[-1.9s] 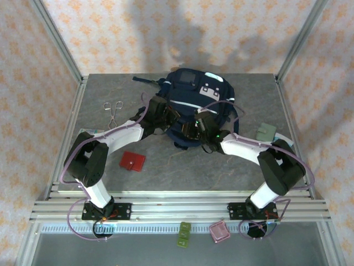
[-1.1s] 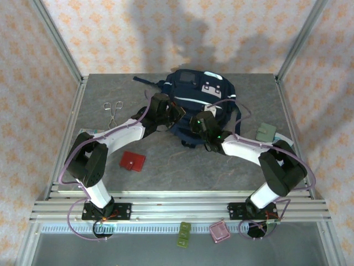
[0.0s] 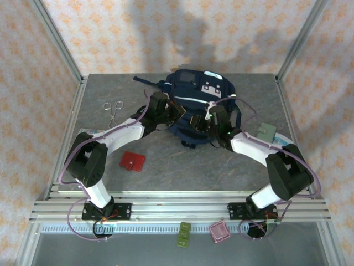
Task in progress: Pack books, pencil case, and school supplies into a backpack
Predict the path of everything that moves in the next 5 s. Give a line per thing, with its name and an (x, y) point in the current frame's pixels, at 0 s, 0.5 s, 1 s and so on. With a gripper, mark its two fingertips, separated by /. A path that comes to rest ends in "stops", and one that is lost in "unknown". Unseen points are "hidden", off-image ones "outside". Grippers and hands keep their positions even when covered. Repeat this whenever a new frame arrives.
left gripper: (185, 111)/(183, 115) (183, 110)/(181, 113) (181, 108)/(179, 111) (192, 114)/(189, 118) (194, 120)/(192, 124) (189, 118)/(186, 122) (180, 110)/(178, 114) (172, 102)/(169, 106) (176, 119)/(173, 123) (181, 123)/(177, 127) (179, 120)/(176, 124)
right gripper: (191, 125)/(192, 118) (196, 128)/(197, 122) (201, 132)/(202, 126) (203, 135)/(204, 129) (203, 136)/(204, 130) (197, 137)/(198, 131) (189, 138)/(189, 132) (181, 139)/(181, 133) (177, 139)/(177, 133) (183, 139)/(183, 134) (204, 135)/(204, 130)

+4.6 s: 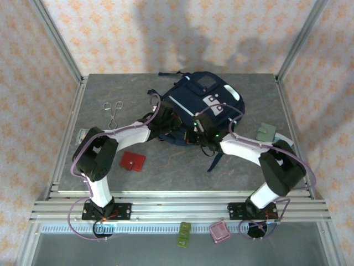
left gripper: (181, 122)/(178, 126) (179, 120)/(176, 123) (179, 118)/(176, 121) (178, 111)/(176, 114) (168, 101)/(166, 105) (181, 112)/(180, 117) (187, 121)/(185, 126) (192, 122)/(190, 129) (196, 123)/(194, 130) (201, 123)/(199, 130) (198, 121)/(196, 128)
right gripper: (185, 140)/(185, 134) (205, 133)/(206, 128) (212, 130)/(213, 126) (212, 134)/(213, 129) (202, 129)/(204, 122) (198, 123)/(200, 117) (199, 122)/(201, 117) (200, 117)/(202, 112) (201, 115)/(203, 110) stops

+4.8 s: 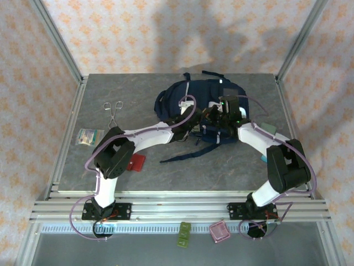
left gripper: (202, 122)/(200, 130) (194, 120)/(192, 126) (179, 117)/(178, 123) (191, 120)/(190, 128) (196, 119)/(194, 128) (195, 117)/(194, 125) (195, 114)/(193, 122) (192, 119)/(190, 127) (193, 119)/(191, 127) (192, 120)/(190, 127) (190, 125)/(188, 131)

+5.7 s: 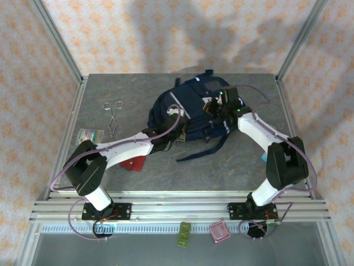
navy blue backpack: (196, 109) (195, 109) (193, 109) (190, 110) (188, 110) stops
left gripper: (186, 132)/(185, 139) (191, 134)/(189, 140) (196, 135)/(194, 142) (198, 135)/(196, 141) (200, 134)/(198, 141) (202, 134)/(200, 141) (202, 134)/(200, 141) (201, 135)/(199, 141) (182, 132)/(180, 139) (171, 126)/(169, 133) (186, 129)/(185, 137)
right gripper: (203, 109)/(205, 105) (200, 115)/(203, 111) (197, 121)/(200, 117) (201, 118)/(204, 113) (205, 114)/(208, 110) (210, 111)/(212, 106) (205, 119)/(208, 114) (204, 120)/(207, 115) (204, 118)/(207, 114) (205, 115)/(209, 110) (203, 109)/(207, 105)

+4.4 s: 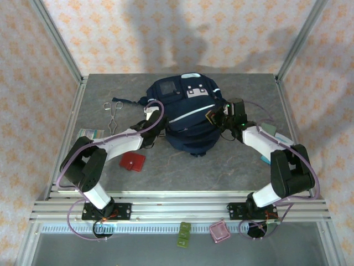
left gripper: (168, 126)/(165, 132) (186, 129)/(184, 137) (188, 127)/(186, 136) (185, 130)/(184, 135) (187, 128)/(187, 133) (190, 127)/(189, 132) (192, 126)/(192, 131) (194, 126)/(193, 131) (196, 126)/(195, 131) (197, 126)/(196, 131) (193, 127)/(192, 132)
right gripper: (206, 116)/(209, 111) (204, 110)/(207, 106) (203, 104)/(207, 100) (203, 104)/(207, 100) (203, 103)/(206, 99) stops

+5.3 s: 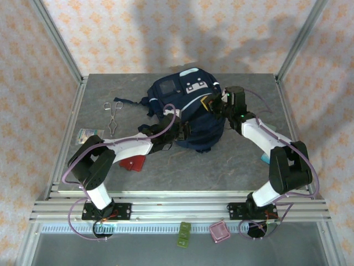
red wallet: (132, 161) (132, 161) (132, 161) (132, 161) (132, 161) (132, 161) (132, 161) (133, 161) (145, 150) (147, 147) (147, 147)
left gripper: (190, 127)/(190, 132) (194, 128)/(193, 133) (190, 128)/(189, 133) (179, 128)/(178, 135) (169, 125)/(167, 131) (160, 136)/(155, 144) (148, 153)/(140, 163) (138, 157)/(135, 166) (146, 148)/(144, 155) (148, 146)/(147, 153) (148, 146)/(147, 153)
right gripper: (201, 101)/(205, 97) (200, 101)/(204, 97) (200, 101)/(204, 98) (202, 104)/(206, 100) (204, 105)/(208, 101) (197, 115)/(200, 111) (185, 132)/(185, 125) (154, 143)/(153, 136) (152, 145)/(152, 138) stops

